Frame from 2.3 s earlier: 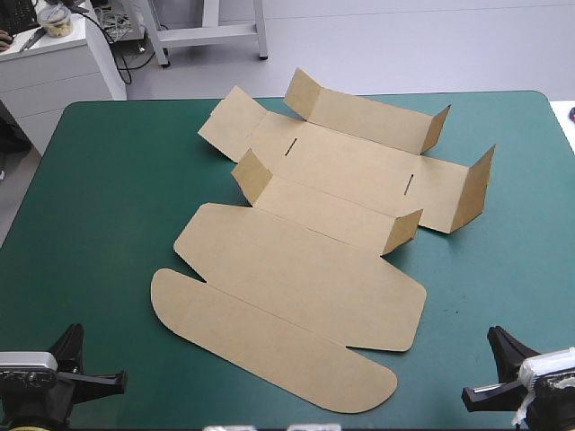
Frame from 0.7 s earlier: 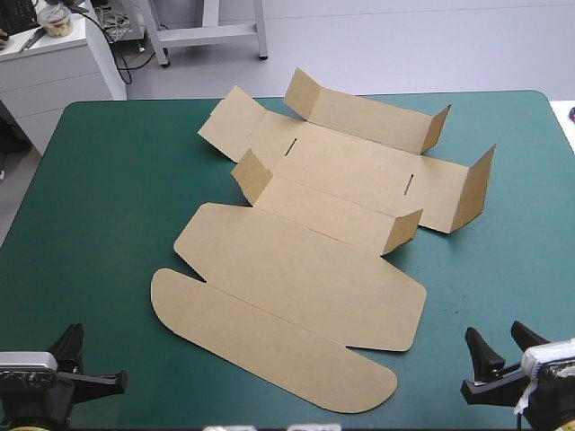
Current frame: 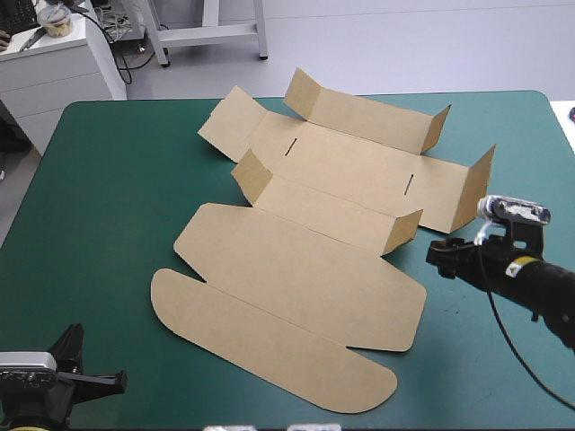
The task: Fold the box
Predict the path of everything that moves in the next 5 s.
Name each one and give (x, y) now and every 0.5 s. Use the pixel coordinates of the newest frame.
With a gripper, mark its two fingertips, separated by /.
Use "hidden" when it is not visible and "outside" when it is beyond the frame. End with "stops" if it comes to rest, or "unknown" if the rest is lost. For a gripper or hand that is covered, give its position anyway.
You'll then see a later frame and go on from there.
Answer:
brown cardboard box: (314, 241) (314, 241) (314, 241) (314, 241) (336, 256) (320, 274) (308, 275) (299, 274) stops
left gripper: (73, 325)/(80, 325) (73, 325)/(80, 325) (73, 325)/(80, 325) (73, 325)/(80, 325) (73, 325)/(80, 325) (73, 325)/(80, 325) (73, 325)/(80, 325) (73, 325)/(80, 325) (73, 325)/(80, 325) (63, 326)/(89, 325) (33, 323)/(106, 319)
right gripper: (440, 271)/(453, 246) (409, 224)/(433, 214) (398, 223)/(426, 229) (400, 235)/(411, 237) (403, 202)/(408, 199) (354, 193)/(357, 189) (331, 192)/(332, 188) (314, 192)/(316, 186) (339, 173)/(351, 152) (381, 158)/(399, 144) (418, 179)/(442, 168)

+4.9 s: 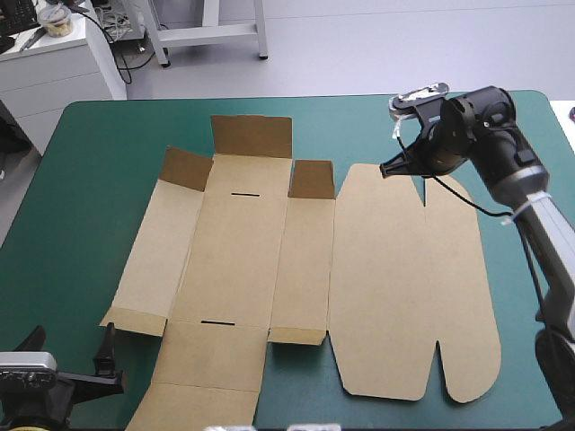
brown cardboard box: (299, 274) (299, 274) (299, 274) (299, 274) (299, 274) (302, 274) (300, 272) (297, 258) (311, 272) (314, 288) (310, 296)
left gripper: (40, 327)/(111, 323) (17, 311)/(94, 308) (68, 266)/(115, 273) (135, 255)/(115, 265) (161, 269)/(131, 284) (173, 278)/(155, 284) (164, 272)/(160, 277) (169, 226)/(165, 229) (210, 201)/(209, 198) (234, 207)/(233, 203) (243, 220)/(242, 215)
right gripper: (413, 165)/(435, 154) (432, 218)/(460, 206) (464, 302)/(493, 291) (488, 333)/(503, 331) (495, 351)/(502, 349) (495, 353)/(502, 351) (495, 354)/(502, 351) (495, 355)/(502, 353) (494, 358)/(501, 356) stops

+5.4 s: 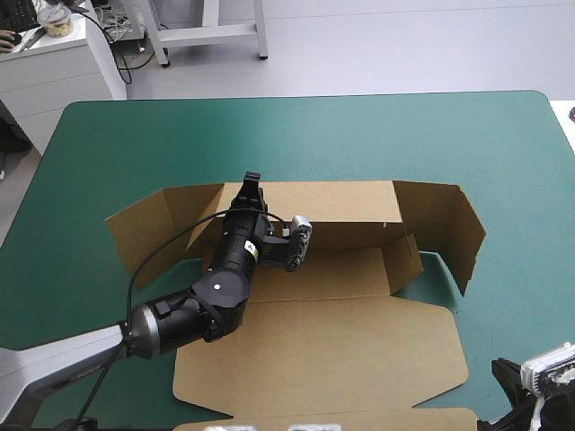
right gripper: (493, 362)/(500, 359) (480, 356)/(514, 347) (470, 324)/(518, 311) (462, 235)/(471, 209) (427, 167)/(431, 137) (432, 196)/(439, 176) (434, 227)/(438, 214) (421, 258)/(422, 251) (403, 272)/(403, 265) (389, 284)/(388, 278) (381, 278)/(380, 271)

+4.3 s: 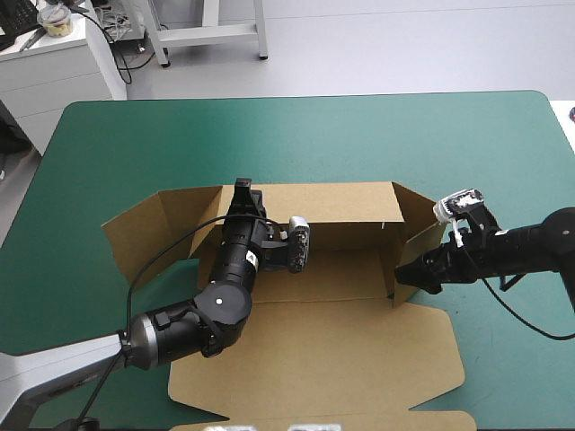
right gripper: (396, 277)/(395, 270) (379, 294)/(378, 287) (389, 239)/(390, 232) (408, 176)/(410, 168) (423, 168)/(425, 160) (424, 201)/(426, 194) (422, 229)/(424, 222) (420, 250)/(422, 243) (408, 272)/(409, 265) (396, 283)/(395, 276) (387, 282)/(386, 275)

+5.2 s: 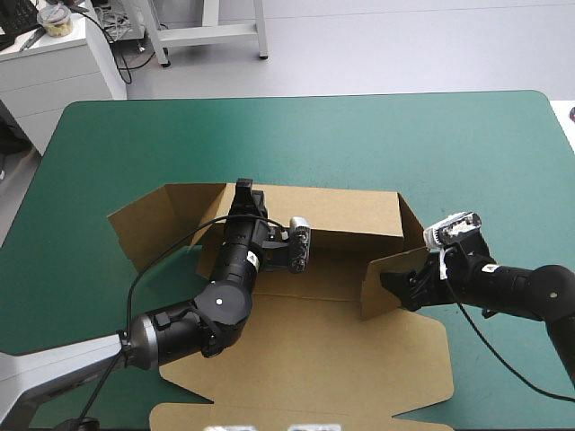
brown cardboard box: (290, 305) (289, 305) (287, 305) (283, 303) (285, 302) (295, 296) (312, 282) (315, 276) (318, 274) (319, 274) (315, 281)
left gripper: (243, 232)/(243, 226) (242, 232)/(242, 226) (241, 232)/(241, 226) (238, 230)/(238, 224) (240, 233)/(242, 216) (249, 248)/(260, 192) (260, 256)/(274, 196) (261, 250)/(273, 188) (216, 227)/(235, 183) (134, 142)/(137, 142) (75, 152)/(79, 170)
right gripper: (382, 282)/(381, 274) (369, 272)/(368, 264) (357, 254)/(358, 247) (376, 236)/(381, 232) (377, 233)/(382, 229) (379, 215)/(384, 212) (381, 183)/(386, 179) (385, 176)/(390, 172) (386, 173)/(392, 170) (386, 173)/(392, 170) (381, 179)/(386, 176)

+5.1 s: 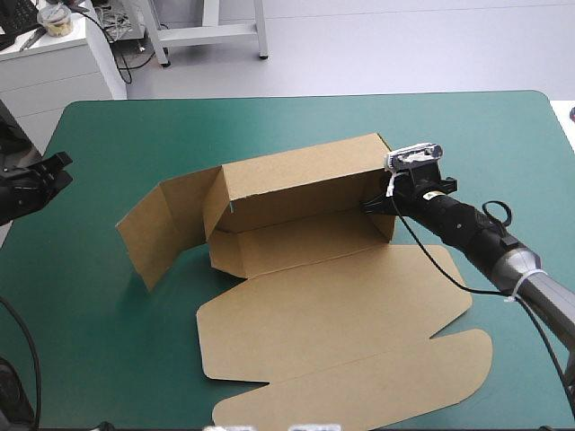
brown cardboard box: (314, 283) (318, 285) (321, 286) (325, 289) (329, 294) stops
left gripper: (66, 156)/(71, 177) (69, 159)/(74, 181) (71, 162)/(76, 184) (72, 164)/(78, 187) (71, 163)/(78, 186) (71, 163)/(78, 186) (71, 163)/(77, 186) (70, 163)/(75, 186) stops
right gripper: (380, 181)/(385, 177) (393, 186)/(399, 183) (406, 191)/(412, 189) (410, 194)/(416, 192) (400, 192)/(406, 190) (390, 185)/(396, 183) (379, 161)/(385, 159) (388, 167)/(393, 164) (393, 184)/(398, 180) (375, 210)/(380, 207) (369, 214)/(374, 211)

